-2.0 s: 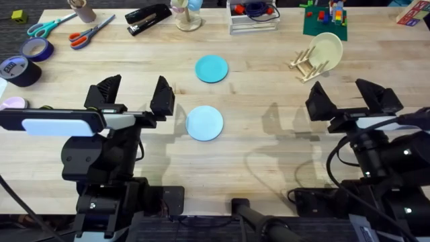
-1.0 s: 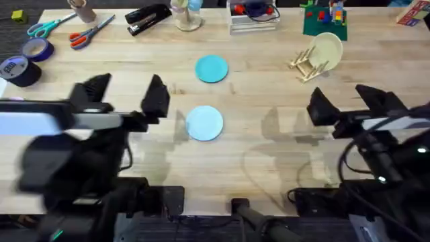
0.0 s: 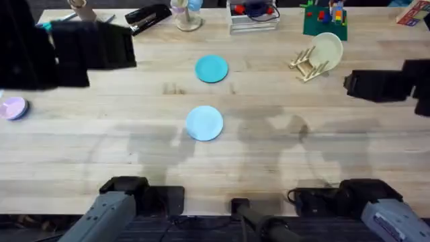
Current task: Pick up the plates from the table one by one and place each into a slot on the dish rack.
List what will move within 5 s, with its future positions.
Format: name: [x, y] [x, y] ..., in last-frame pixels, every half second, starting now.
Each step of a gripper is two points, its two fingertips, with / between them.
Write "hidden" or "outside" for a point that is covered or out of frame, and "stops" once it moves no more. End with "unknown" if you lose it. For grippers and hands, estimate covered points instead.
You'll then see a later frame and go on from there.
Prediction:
robot's left gripper: [61, 49]/[124, 48] [81, 54]/[135, 53] [111, 71]/[111, 71] [160, 88]/[160, 88] [189, 108]/[190, 108] [188, 113]/[188, 113] [192, 113]/[192, 113] [192, 110]/[193, 110] [198, 115]/[198, 115] stops
robot's right gripper: [351, 80]/[398, 79] [344, 80]/[389, 79] [344, 79]/[389, 78] [345, 72]/[391, 71] [345, 72]/[391, 71] [345, 72]/[391, 71] [345, 72]/[391, 71] [345, 72]/[391, 71] [345, 72]/[391, 71] [343, 67]/[385, 76] [301, 66]/[329, 81]

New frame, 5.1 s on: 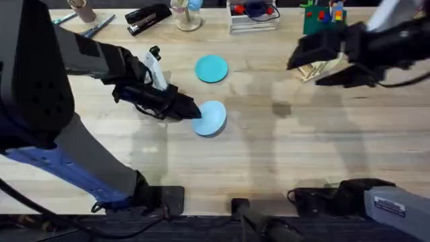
light blue plate: [208, 118] [208, 118] [208, 118] [208, 118] [208, 118] [208, 118] [214, 115] [248, 96] [285, 75] [321, 53] [353, 36]
robot's left gripper: [199, 114]/[199, 114] [199, 114]/[199, 114] [199, 114]/[199, 114] [199, 114]/[199, 114] [199, 114]/[199, 114] [199, 114]/[199, 114] [192, 110]/[192, 110] [163, 85]/[164, 85] [132, 82]/[169, 87] stops
robot's right gripper: [292, 67]/[318, 81] [243, 78]/[269, 91] [210, 100]/[237, 105] [207, 105]/[234, 110] [210, 114]/[225, 115] [218, 115]/[219, 115] [219, 114]/[219, 114] [259, 86]/[260, 86] [328, 46]/[328, 46] [363, 36]/[363, 36] [366, 31]/[366, 31]

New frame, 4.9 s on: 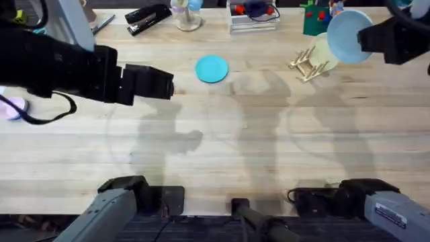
light blue plate: [351, 36] [360, 35] [365, 35] [356, 38] [352, 35] [347, 36] [340, 41] [333, 46] [329, 46] [326, 47] [325, 47]
robot's left gripper: [132, 82]/[168, 87] [133, 95]/[170, 99] [133, 109]/[170, 112] stops
robot's right gripper: [365, 34]/[365, 34] [377, 31]/[377, 31] [381, 31]/[381, 31] [369, 33]/[369, 33] [364, 35]/[364, 35] [362, 30]/[362, 30] [348, 41]/[348, 41] [343, 42]/[343, 42] [336, 45]/[336, 45] stops

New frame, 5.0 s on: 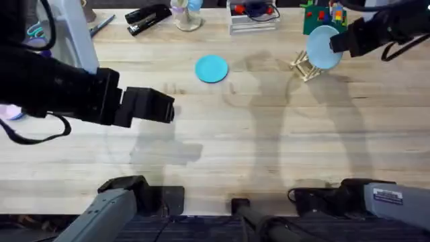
light blue plate: [325, 47] [323, 46] [320, 48] [318, 52] [319, 54] [320, 56] [321, 58] [321, 59] [316, 64] stops
robot's right gripper: [335, 44]/[335, 44] [335, 44]/[335, 44] [327, 52]/[327, 52] [327, 52]/[327, 52] [327, 52]/[327, 52] [330, 55]/[330, 55] [331, 57]/[331, 57] [331, 58]/[331, 58] [327, 62]/[327, 62] [325, 64]/[329, 61] [338, 47]/[348, 42]

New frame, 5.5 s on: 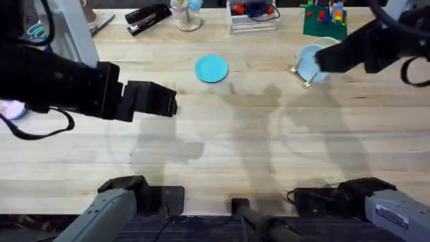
robot's left gripper: [136, 103]/[172, 106] [147, 102]/[168, 102] [163, 80]/[163, 80] [181, 55]/[181, 55] [192, 60]/[192, 60] [200, 64]/[200, 64] [204, 65]/[204, 65] stops
robot's right gripper: [318, 55]/[343, 41] [276, 73]/[309, 48] [284, 60]/[322, 33] [284, 60]/[322, 33] [284, 60]/[322, 33] [284, 60]/[322, 33] [284, 60]/[322, 32] [267, 63]/[301, 45] [240, 51]/[270, 51] [222, 48]/[247, 58] [217, 57]/[239, 67]

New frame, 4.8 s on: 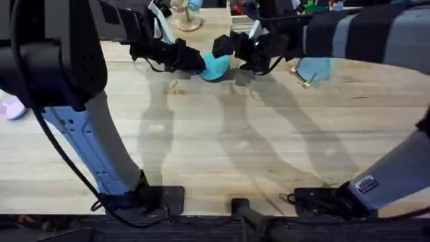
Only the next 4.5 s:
teal plate: [214, 66] [214, 66] [213, 65] [211, 65] [214, 63] [253, 54] [309, 41] [345, 34] [351, 33] [351, 33]
robot's left gripper: [204, 66]/[204, 66] [204, 66]/[204, 66] [204, 65]/[204, 65] [203, 66]/[203, 66] [191, 62]/[191, 62] [167, 40]/[167, 40] [138, 51]/[138, 51] [113, 56]/[131, 57] [97, 55]/[148, 59] [97, 55]/[148, 59]
robot's right gripper: [218, 56]/[241, 66] [216, 57]/[236, 67] [224, 63]/[225, 63] [224, 61]/[224, 61] [223, 57]/[223, 57] [261, 48]/[261, 48] [326, 30]/[326, 30] [365, 24]/[365, 24] [369, 23]/[369, 23] [369, 23]/[369, 23]

